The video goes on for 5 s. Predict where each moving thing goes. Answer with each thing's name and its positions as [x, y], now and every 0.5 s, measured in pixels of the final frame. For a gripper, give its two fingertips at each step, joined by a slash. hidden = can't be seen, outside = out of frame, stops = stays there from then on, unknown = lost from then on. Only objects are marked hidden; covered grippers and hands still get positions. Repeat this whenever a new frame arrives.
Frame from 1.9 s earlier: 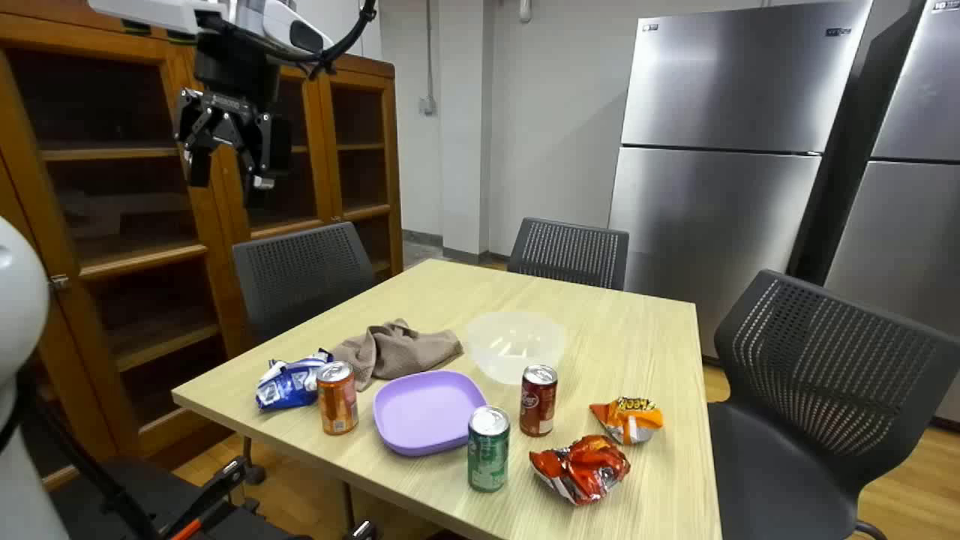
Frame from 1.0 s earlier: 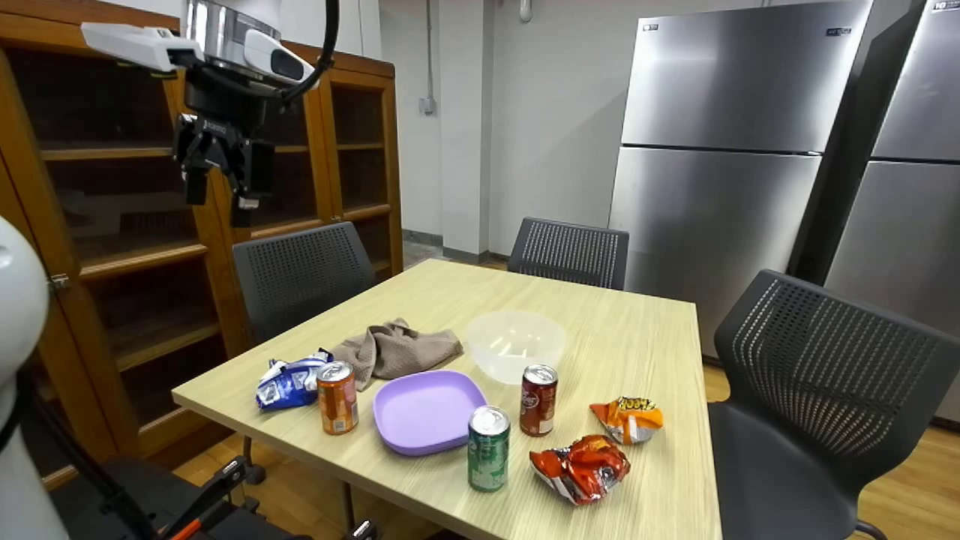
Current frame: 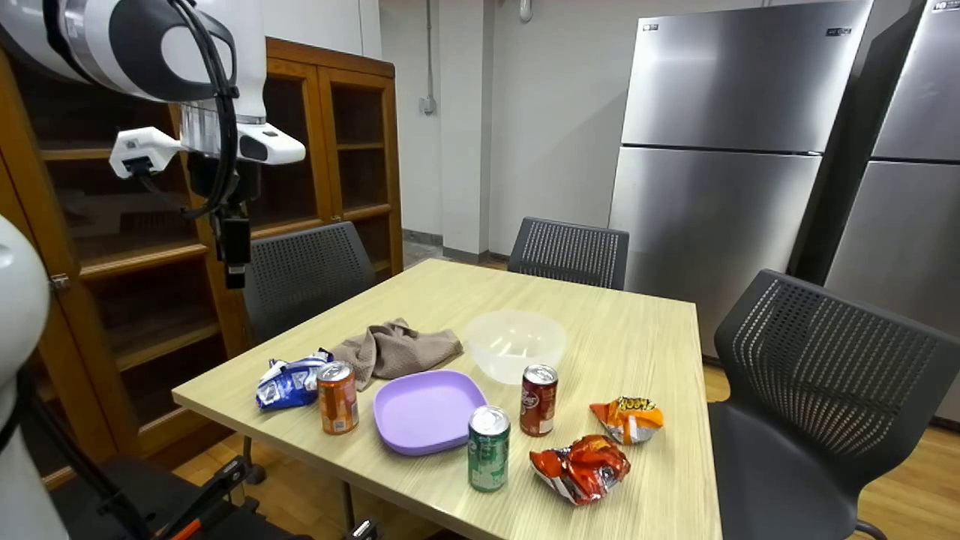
blue snack bag: [295, 382] [295, 382] [295, 382] [295, 382] [295, 382] [295, 382] [295, 383] [295, 384] [295, 383] [292, 379] [284, 351]
gripper: [240, 285]/[226, 260] [249, 316]/[244, 291] [249, 326]/[246, 302] [256, 329]/[252, 303] [261, 349]/[259, 319] [268, 368]/[269, 337] [273, 377]/[275, 347] [281, 384]/[285, 354] [285, 380]/[287, 366] [284, 371]/[284, 371] [273, 344]/[273, 344]

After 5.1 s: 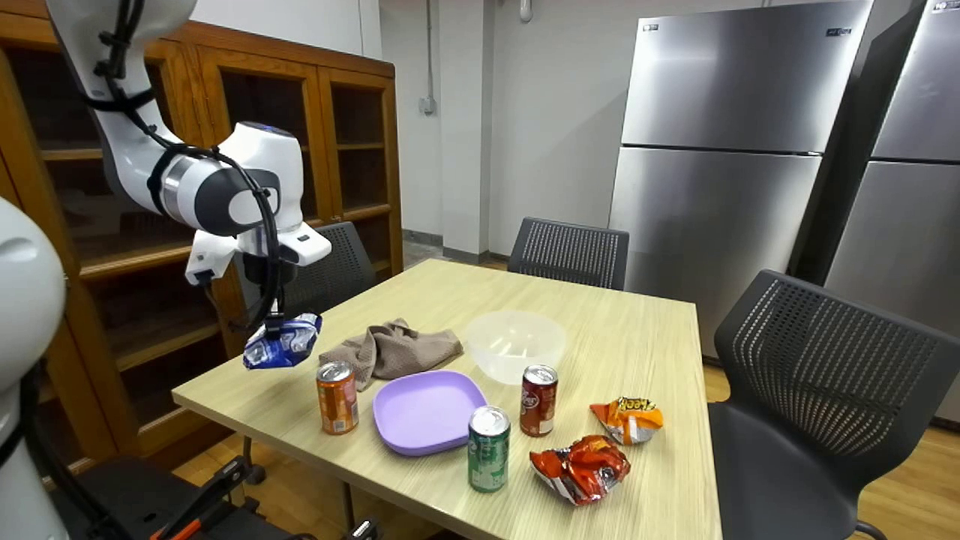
blue snack bag: [282, 342] [301, 313] [342, 292] [398, 282] [452, 279] [487, 285] [505, 298] [514, 317] [517, 336] [519, 344] [518, 347]
gripper: [274, 335]/[274, 334] [289, 304]/[288, 304] [329, 283]/[329, 283] [392, 276]/[392, 276] [444, 273]/[444, 273] [479, 280]/[479, 279] [501, 294]/[501, 293] [507, 314]/[506, 314] [509, 334]/[509, 334] [511, 346]/[511, 346] [518, 348]/[511, 340]

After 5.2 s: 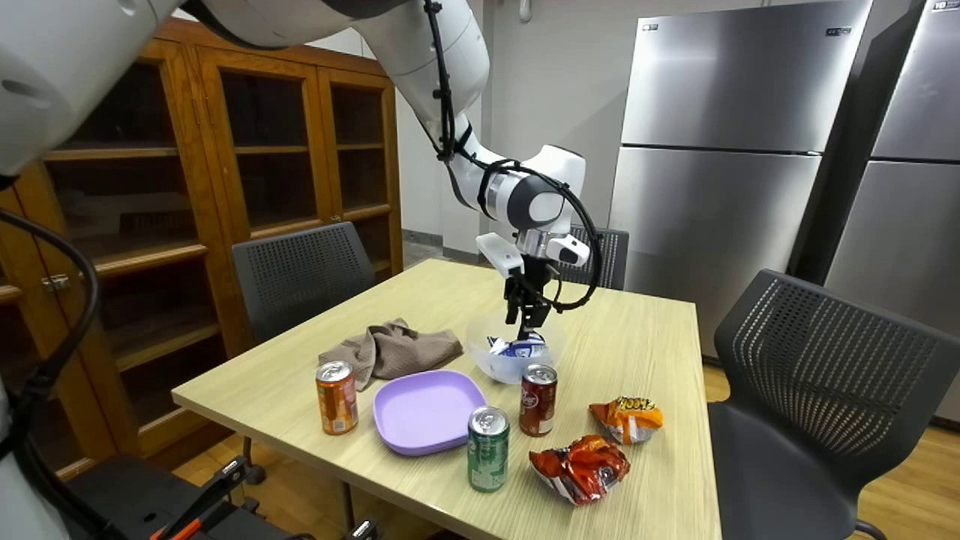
green soda can: [487, 449] [487, 449] [487, 449] [487, 449] [487, 449] [487, 449] [487, 449] [487, 449] [487, 449] [489, 452] [480, 428]
gripper: [523, 341]/[510, 327] [528, 316]/[507, 291] [536, 323]/[513, 295] [547, 354]/[521, 321] [549, 380]/[523, 344] [548, 382]/[522, 345] [529, 406]/[505, 369] [511, 438]/[489, 399] [507, 460]/[486, 419] [498, 462]/[484, 433] [494, 448]/[480, 421]

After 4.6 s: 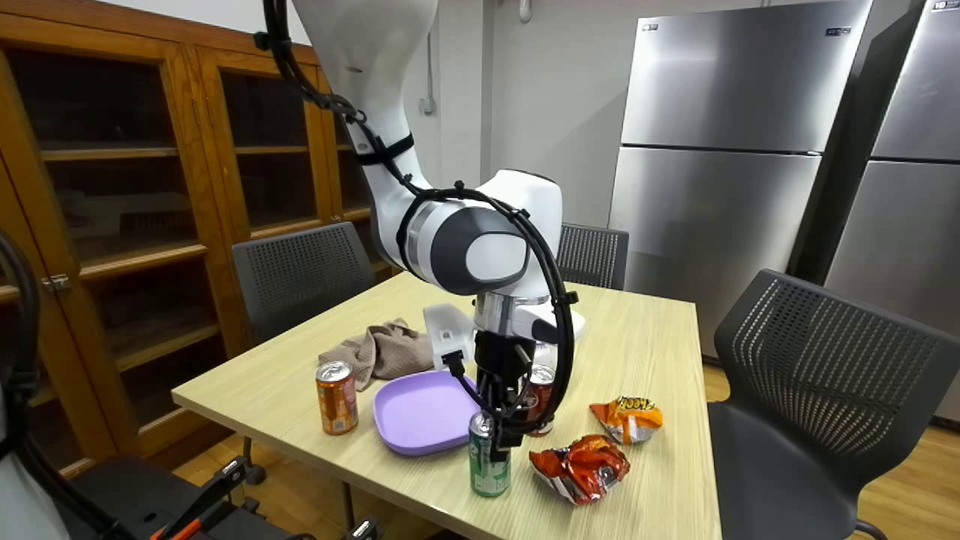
green soda can: [489, 453] [478, 422] [463, 388] [448, 374] [435, 362] [438, 368] stops
gripper: [498, 461]/[484, 433] [492, 440]/[478, 413] [473, 395]/[458, 372] [444, 368]/[428, 349] [446, 365]/[430, 349] [449, 373]/[432, 357] [456, 364]/[431, 342] [481, 337]/[456, 313] [490, 336]/[464, 312] [506, 353]/[481, 327] [530, 383]/[507, 353]

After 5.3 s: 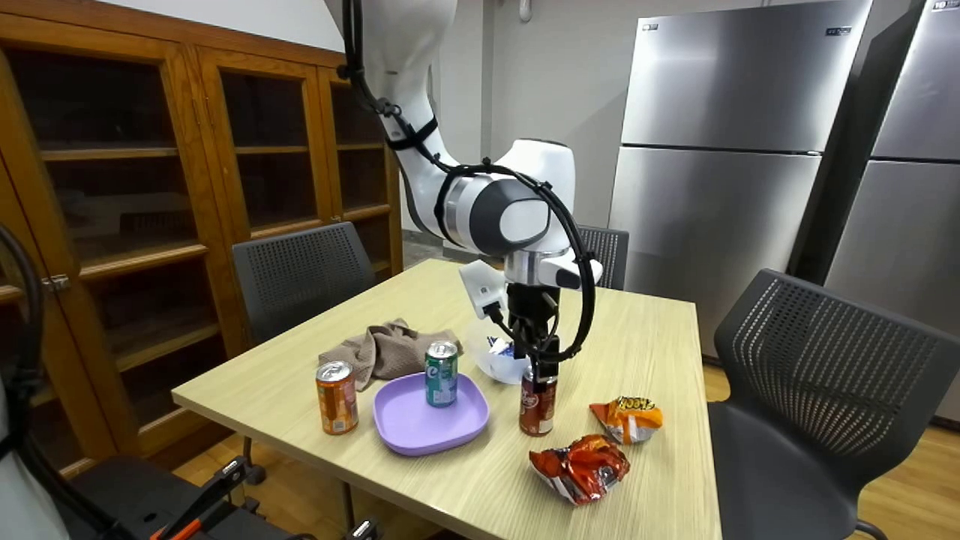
dark red soda can: [538, 401] [538, 399] [537, 397] [536, 395] [512, 384] [487, 382] [473, 387] [464, 393] [456, 400] stops
gripper: [539, 392]/[518, 361] [547, 401]/[528, 369] [546, 404]/[534, 383] [543, 396]/[530, 375] [519, 385]/[507, 363] [489, 384]/[480, 361] [469, 383]/[462, 361] [458, 388]/[453, 365] [456, 399]/[452, 376] [457, 401]/[452, 377] [462, 389]/[455, 356]

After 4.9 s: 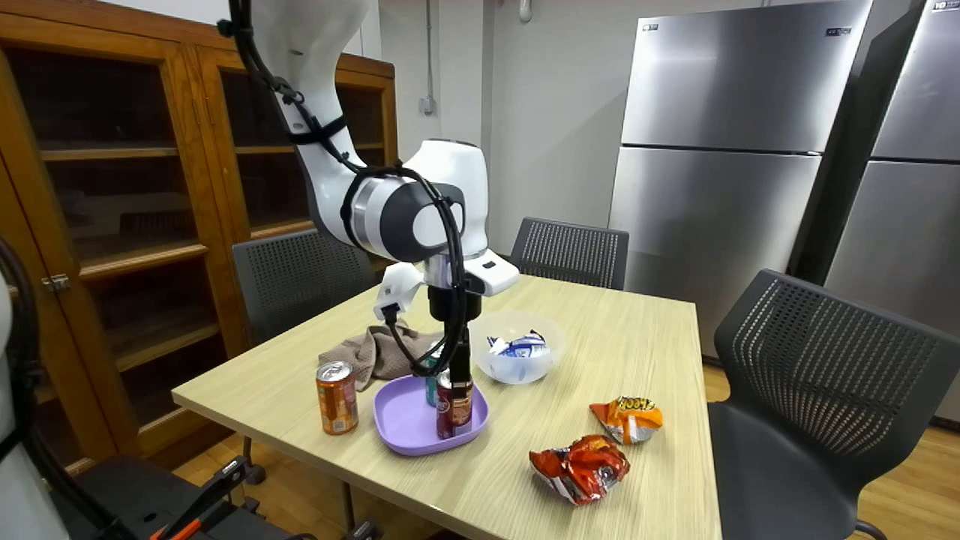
gripper: [460, 396]/[453, 364] [464, 363]/[456, 330] [436, 342]/[422, 313] [390, 337]/[370, 311] [362, 338]/[337, 316] [355, 342]/[327, 322] [356, 342]/[326, 323] [352, 367]/[316, 351] [349, 385]/[311, 369] [356, 384]/[318, 369] [356, 386]/[331, 376]

